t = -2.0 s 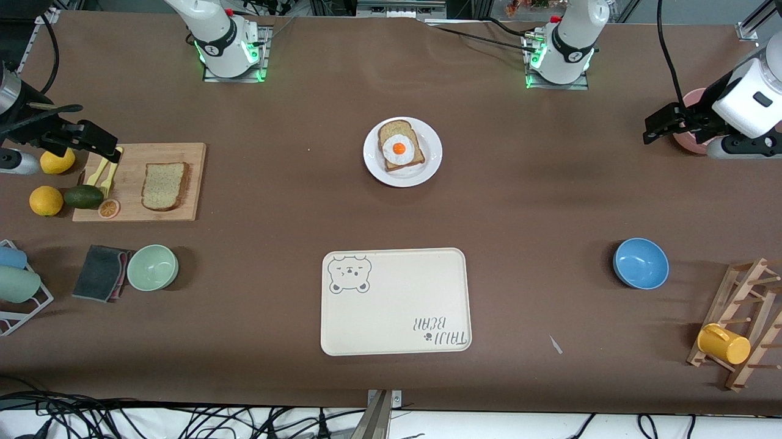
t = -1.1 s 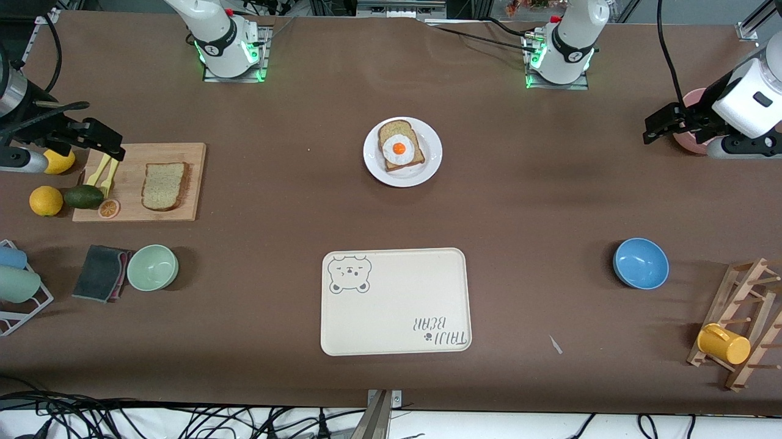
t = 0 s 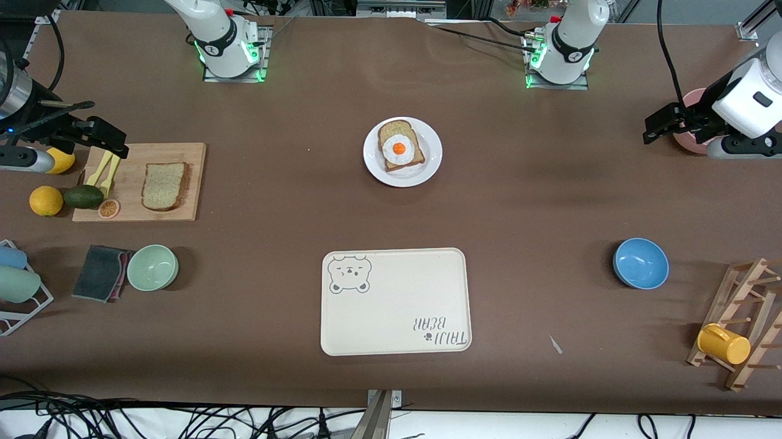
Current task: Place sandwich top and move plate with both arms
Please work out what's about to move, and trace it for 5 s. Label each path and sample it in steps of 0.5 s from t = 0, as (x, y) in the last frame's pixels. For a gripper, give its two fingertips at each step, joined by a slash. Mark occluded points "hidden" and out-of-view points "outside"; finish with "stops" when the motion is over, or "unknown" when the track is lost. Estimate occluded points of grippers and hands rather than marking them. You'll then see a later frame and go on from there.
robot's right gripper: (74, 150)/(124, 154) (86, 153)/(134, 156) (124, 176)/(168, 178) (144, 185)/(181, 190) (148, 192)/(181, 197) (158, 188)/(185, 195) (164, 186)/(187, 191) (165, 186)/(186, 190) (173, 187)/(177, 187) (188, 171)/(192, 171) (252, 158)/(256, 158)

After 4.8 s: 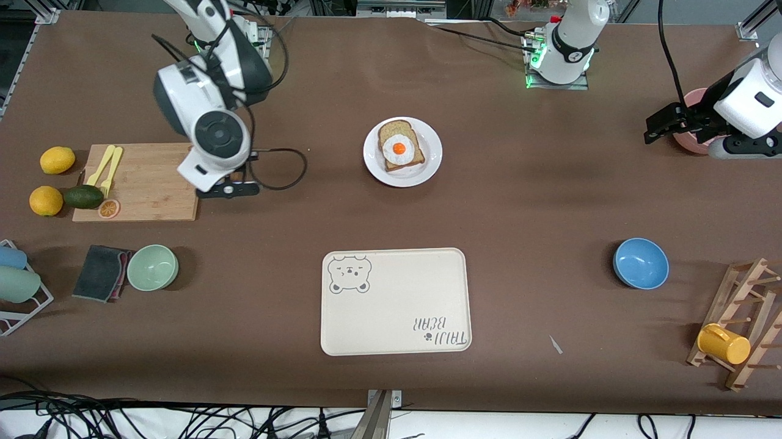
plain bread slice: hidden (306, 149) (367, 130) (392, 140) (397, 145) (397, 145) (402, 151) stops
robot's left gripper: (647, 138)/(695, 138) (648, 138)/(696, 138) (648, 138)/(696, 138) (648, 138)/(696, 138) (647, 137)/(695, 137) (647, 137)/(695, 137) (647, 137)/(695, 137) (647, 137)/(695, 137) (619, 139)/(663, 141) (564, 155)/(597, 158) (529, 161)/(555, 162)
robot's right gripper: (226, 160)/(230, 159) (331, 138)/(334, 138) (384, 122)/(387, 122) (405, 132)/(408, 133) (409, 139)/(412, 140) (410, 139)/(413, 139) (403, 140)/(422, 144) (393, 146)/(428, 154) (350, 159)/(390, 171) (273, 178)/(317, 186) (174, 179)/(220, 183)

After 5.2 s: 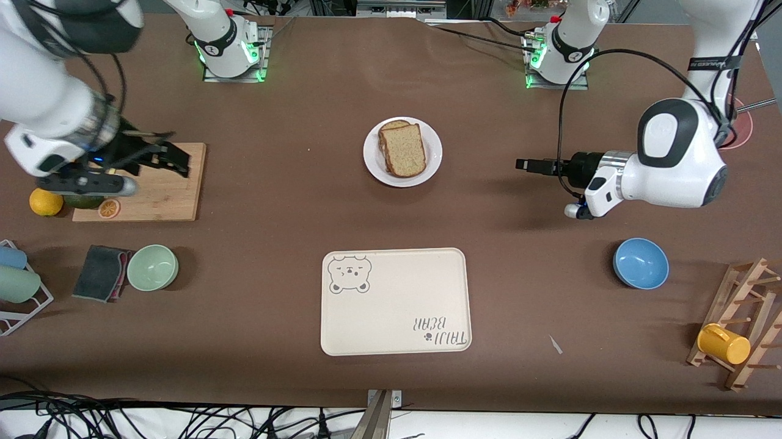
plain bread slice: (403, 150) (403, 150) (403, 150) (403, 150) (403, 150) (403, 150) (403, 150) (401, 149) (402, 149) (404, 151) (402, 167)
white round plate: (402, 151) (402, 151) (402, 151) (402, 151) (402, 151) (402, 151) (402, 151) (400, 151) (400, 151) (399, 153) (396, 169)
toast with fried egg: (401, 145) (401, 145) (401, 145) (401, 145) (401, 145) (401, 145) (401, 145) (399, 145) (398, 145) (397, 147) (393, 162)
robot's left gripper: (517, 163)/(539, 164) (493, 167)/(508, 172) (468, 166)/(477, 173) (446, 155)/(457, 167) (442, 159)/(448, 170) (440, 160)/(443, 166) (435, 158)/(438, 164) (430, 157)/(433, 161) (430, 159)/(431, 160) (430, 160)/(431, 161) (426, 170)/(427, 171)
robot's right gripper: (140, 172)/(186, 173) (70, 147)/(118, 146) (67, 139)/(116, 139) (68, 139)/(117, 138) (68, 137)/(117, 138) (77, 139)/(125, 141) (91, 139)/(139, 141) stops

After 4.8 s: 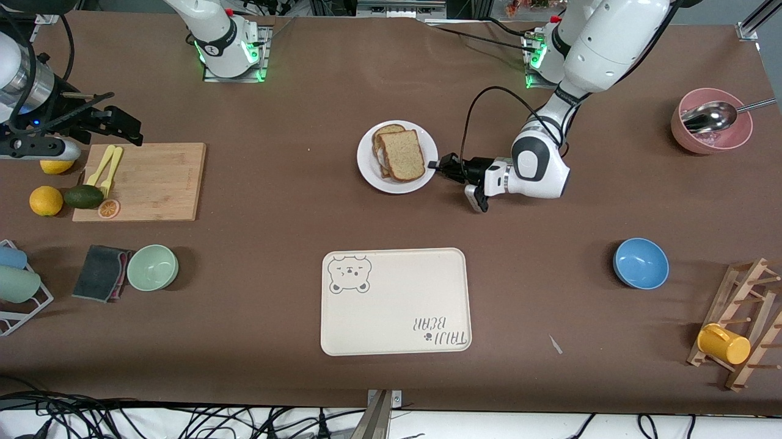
plain bread slice: (402, 155) (401, 192) (400, 229) (402, 260) (407, 286) (410, 295) stops
white round plate: (397, 156) (395, 194) (393, 233) (396, 264) (402, 290) (405, 299) stops
toast with fried egg: (395, 150) (391, 188) (387, 227) (388, 258) (394, 285) (397, 294) stops
robot's left gripper: (428, 165)/(429, 166) (423, 186)/(423, 187) (422, 227)/(422, 227) (440, 270)/(441, 270) (439, 292)/(440, 292) (440, 291)/(440, 291) (439, 292)/(442, 292) (438, 293)/(447, 294) (444, 290)/(455, 291) (465, 278)/(480, 284) (508, 259)/(527, 268)

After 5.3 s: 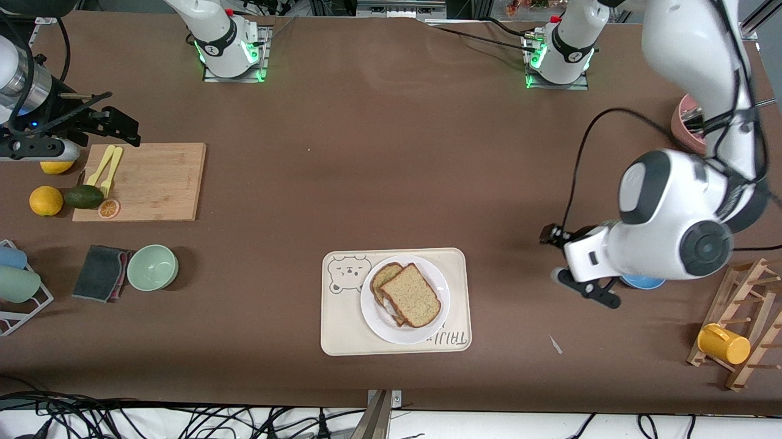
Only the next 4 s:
robot's left gripper: (542, 239)/(565, 252) (599, 188)/(628, 202) (633, 143)/(679, 161) (645, 144)/(693, 155) (652, 153)/(700, 153) stops

